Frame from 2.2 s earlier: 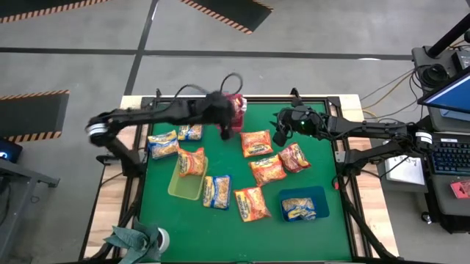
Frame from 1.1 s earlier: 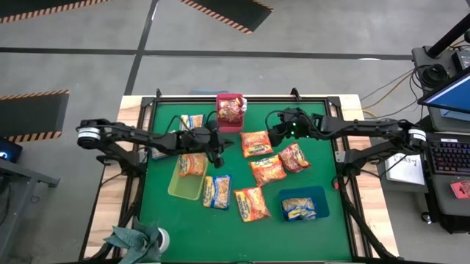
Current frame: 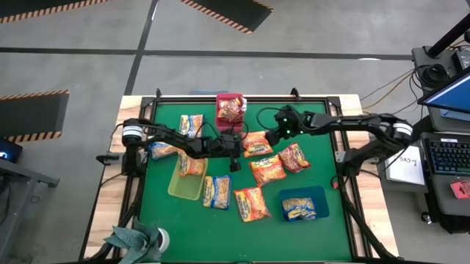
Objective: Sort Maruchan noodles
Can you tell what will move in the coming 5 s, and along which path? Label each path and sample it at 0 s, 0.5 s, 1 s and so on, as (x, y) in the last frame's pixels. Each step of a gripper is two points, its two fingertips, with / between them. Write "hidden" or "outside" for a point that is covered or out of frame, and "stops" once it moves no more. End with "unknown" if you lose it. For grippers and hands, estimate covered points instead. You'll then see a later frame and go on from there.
orange noodle packet: (256, 143) (254, 143) (253, 144) (252, 142) (251, 139) (245, 147) (244, 149) (244, 151) (243, 153) (233, 156) (194, 163)
robot's left gripper: (247, 150)/(247, 150) (246, 150)/(246, 150) (246, 151)/(246, 151) (243, 148)/(243, 148) (238, 140)/(238, 140) (231, 143)/(231, 145) (241, 140)/(240, 154) (242, 141)/(241, 152) (241, 145)/(241, 150) (232, 148)/(231, 152) (199, 154)/(198, 158)
robot's right gripper: (265, 137)/(274, 132) (261, 141)/(269, 135) (251, 144)/(254, 140) (252, 140)/(252, 139) (250, 138)/(250, 137) (244, 146)/(243, 145) (243, 150)/(243, 149) (243, 151)/(243, 150) (244, 150)/(244, 143) (258, 148)/(258, 136) (259, 149)/(259, 138)

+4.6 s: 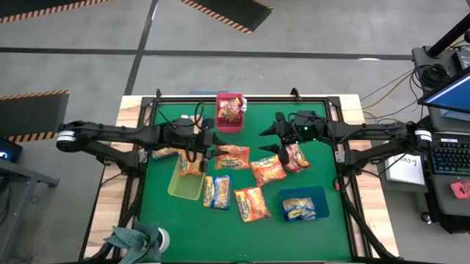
orange noodle packet: (232, 157) (189, 164) (186, 166) (186, 168) (186, 170) (185, 172) (185, 179) (186, 183) stops
red noodle packet: (294, 158) (294, 158) (294, 158) (294, 158) (294, 158) (294, 158) (294, 158) (294, 158) (294, 158) (292, 156) (281, 151)
robot's left gripper: (230, 148)/(229, 152) (194, 154)/(192, 158) (190, 161)/(188, 165) (189, 165)/(187, 168) (193, 168)/(190, 171) (196, 164)/(191, 170) (199, 157)/(193, 166) (215, 146)/(213, 155) (216, 144)/(215, 152) (216, 141)/(215, 148) (217, 139)/(217, 147)
robot's right gripper: (259, 148)/(259, 136) (259, 149)/(259, 138) (259, 150)/(258, 138) (259, 150)/(258, 138) (259, 150)/(258, 138) (259, 150)/(258, 138) (259, 150)/(258, 138) (258, 155)/(259, 147) (268, 171)/(272, 167) (298, 167)/(301, 165) (271, 151)/(272, 150)

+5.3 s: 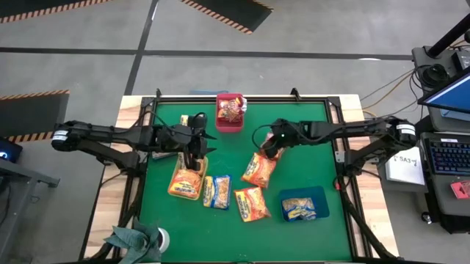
red noodle packet: (273, 147) (272, 147) (271, 146) (270, 141) (267, 137) (263, 138) (259, 139) stops
robot's left gripper: (217, 139)/(216, 147) (218, 140)/(218, 148) (219, 140)/(218, 148) (213, 135)/(212, 143) (204, 135)/(205, 144) (202, 138)/(202, 146) (209, 142)/(210, 150) (216, 143)/(216, 151) (223, 141)/(224, 149) stops
robot's right gripper: (268, 141)/(268, 140) (277, 140)/(281, 137) (273, 146)/(277, 139) (273, 142)/(273, 142) (262, 127)/(262, 127) (253, 122)/(253, 122) (260, 133)/(260, 133) (262, 133)/(262, 133) (269, 132)/(271, 130) (270, 132)/(281, 129) (258, 139)/(267, 135)

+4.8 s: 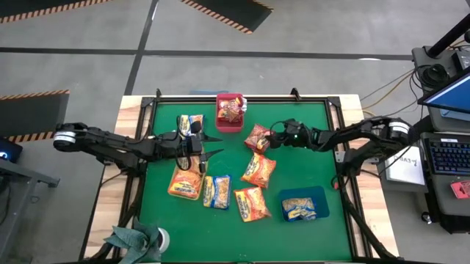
red noodle packet: (258, 139) (256, 139) (253, 134) (246, 120) (233, 111) (225, 113) (225, 118) (227, 119) stops
robot's left gripper: (223, 141)/(224, 149) (223, 141)/(224, 148) (212, 122)/(215, 130) (190, 114)/(194, 121) (185, 114)/(189, 121) stops
robot's right gripper: (264, 137)/(274, 134) (254, 137)/(262, 134) (258, 134)/(258, 133) (258, 116)/(258, 115) (235, 111)/(235, 110) (225, 112)/(225, 112) (225, 119)/(225, 118) (228, 122)/(227, 119) (229, 120)/(229, 116) (242, 118)/(242, 115) (238, 122)/(238, 122)

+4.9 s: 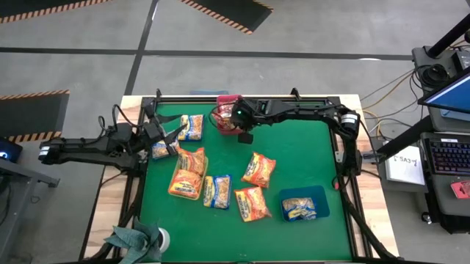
robot's left gripper: (183, 115)/(187, 123) (183, 116)/(187, 123) (183, 116)/(187, 123) (192, 120)/(196, 128) (194, 115)/(196, 119) (194, 119)/(195, 121) (187, 111)/(193, 115) (188, 110)/(194, 115) (187, 111)/(191, 118) (196, 111)/(202, 118) (204, 122)/(206, 132)
robot's right gripper: (239, 123)/(239, 123) (239, 126)/(239, 126) (240, 124)/(240, 124) (249, 146)/(249, 146) (258, 159)/(258, 159) (257, 142)/(257, 142) (260, 144)/(260, 144) (260, 144)/(260, 144) (260, 144)/(260, 144) (260, 142)/(260, 142) (248, 126)/(248, 126)

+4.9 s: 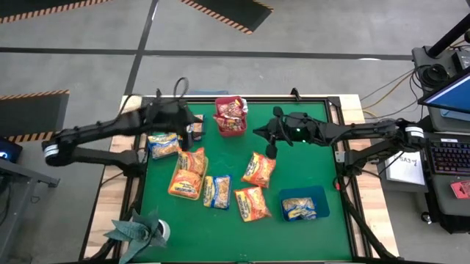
red noodle packet: (228, 122) (228, 122) (228, 122) (229, 122) (230, 122) (236, 123) (243, 125) stops
red noodle packet: (232, 110) (232, 110) (232, 110) (232, 110) (233, 110) (238, 110) (245, 111) stops
pink plastic container: (231, 116) (231, 116) (231, 116) (231, 116) (232, 116) (237, 117) (244, 118) stops
blue noodle packet: (191, 128) (191, 128) (191, 128) (191, 128) (191, 128) (196, 128) (204, 130) stops
robot's left gripper: (203, 122)/(205, 132) (183, 103)/(190, 112) (171, 98)/(178, 108) (169, 98)/(177, 107) (173, 97)/(181, 107) (176, 97)/(184, 107) (177, 97)/(184, 107) (197, 108)/(200, 114) (214, 128)/(214, 130) (214, 130)/(215, 131) (206, 124)/(209, 125)
robot's right gripper: (253, 131)/(253, 131) (221, 102)/(221, 102) (199, 95)/(199, 95) (197, 117)/(197, 117) (196, 119)/(196, 119) (199, 127)/(199, 127) (215, 125)/(215, 124) (229, 139)/(229, 139) (248, 146)/(248, 146) (265, 140)/(265, 140) (275, 139)/(275, 139)

